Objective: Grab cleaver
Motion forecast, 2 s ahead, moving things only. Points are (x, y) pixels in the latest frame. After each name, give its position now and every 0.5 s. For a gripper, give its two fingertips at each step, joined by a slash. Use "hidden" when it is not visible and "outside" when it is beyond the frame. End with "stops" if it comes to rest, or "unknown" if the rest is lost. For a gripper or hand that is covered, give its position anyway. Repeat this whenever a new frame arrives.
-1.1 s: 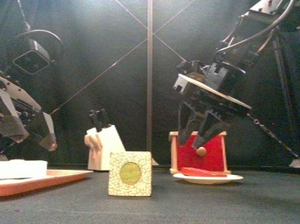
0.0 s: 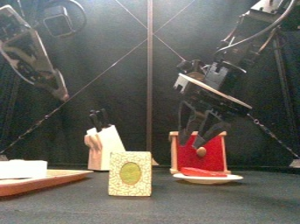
left gripper: (63, 101)/(67, 99) (76, 98)/(84, 91) (85, 100)/(94, 92) (87, 108)/(95, 103) (90, 117)/(96, 114)
right gripper: (181, 145)/(195, 148) (176, 123)/(188, 125) (173, 110)/(184, 112) stops

